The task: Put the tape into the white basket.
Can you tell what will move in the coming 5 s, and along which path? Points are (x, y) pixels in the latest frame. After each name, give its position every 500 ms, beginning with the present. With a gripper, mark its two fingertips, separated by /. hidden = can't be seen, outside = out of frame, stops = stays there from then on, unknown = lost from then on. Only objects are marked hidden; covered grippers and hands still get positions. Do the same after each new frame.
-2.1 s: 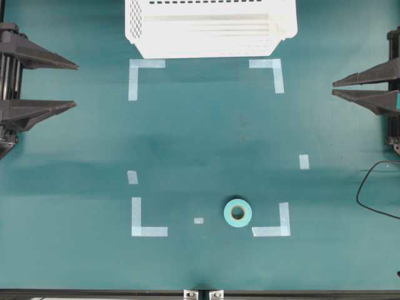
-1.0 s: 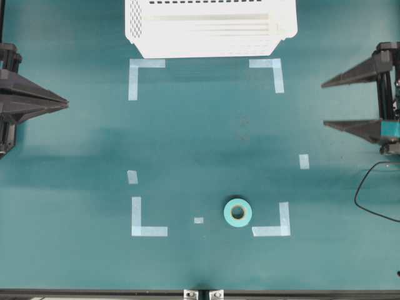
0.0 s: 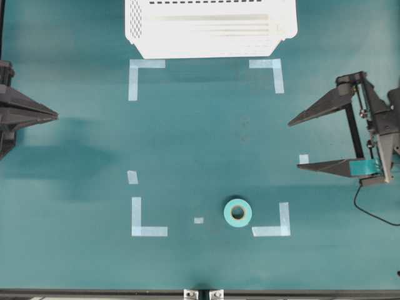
robot's right gripper: (306, 172)/(293, 121) (284, 187)/(274, 139) (270, 204)/(261, 159) (262, 216)/(253, 172) (252, 226)/(246, 184) (247, 236)/(244, 195) (244, 237)/(243, 196) (239, 238)/(238, 197) (238, 229)/(239, 189) (238, 234)/(238, 193) (237, 234)/(238, 194)

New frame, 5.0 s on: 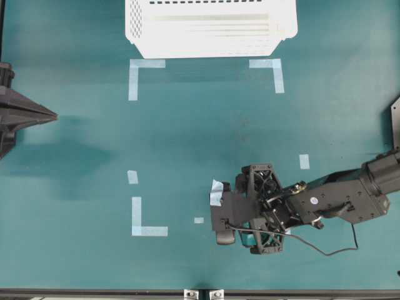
teal tape roll: (238, 212) (238, 212) (238, 212) hidden hidden hidden (248, 111) (248, 64) (251, 25) (254, 8) (254, 10)
robot's right gripper: (237, 234)/(238, 194) (237, 227)/(237, 199) (238, 226)/(238, 198) (244, 224)/(245, 193) (249, 214)/(250, 182) (245, 195)/(249, 162) (237, 130)/(245, 98) (242, 73)/(254, 43) (245, 33)/(261, 4) (246, 14)/outside (245, 13)/outside

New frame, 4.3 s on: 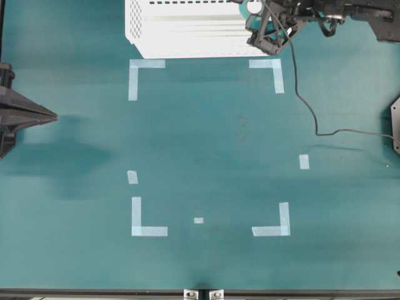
teal tape roll: (254, 7) (254, 9) (254, 11) (251, 19) (248, 26) stops
robot's right gripper: (246, 19)/outside (245, 12)/outside (243, 13)/outside (243, 22)/outside (238, 39)/outside (246, 107)/(254, 62) (269, 129)/(271, 83) (287, 127)/(289, 80) (331, 124)/(331, 77) (355, 130)/(351, 84) (353, 138)/(349, 95)

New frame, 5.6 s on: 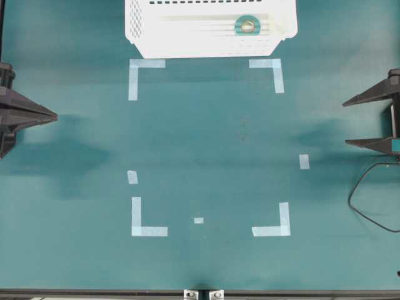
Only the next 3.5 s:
robot's right gripper: (353, 144)/(348, 103) (354, 146)/(348, 105) (354, 147)/(348, 106) (355, 148)/(348, 106) (356, 151)/(349, 109) stops

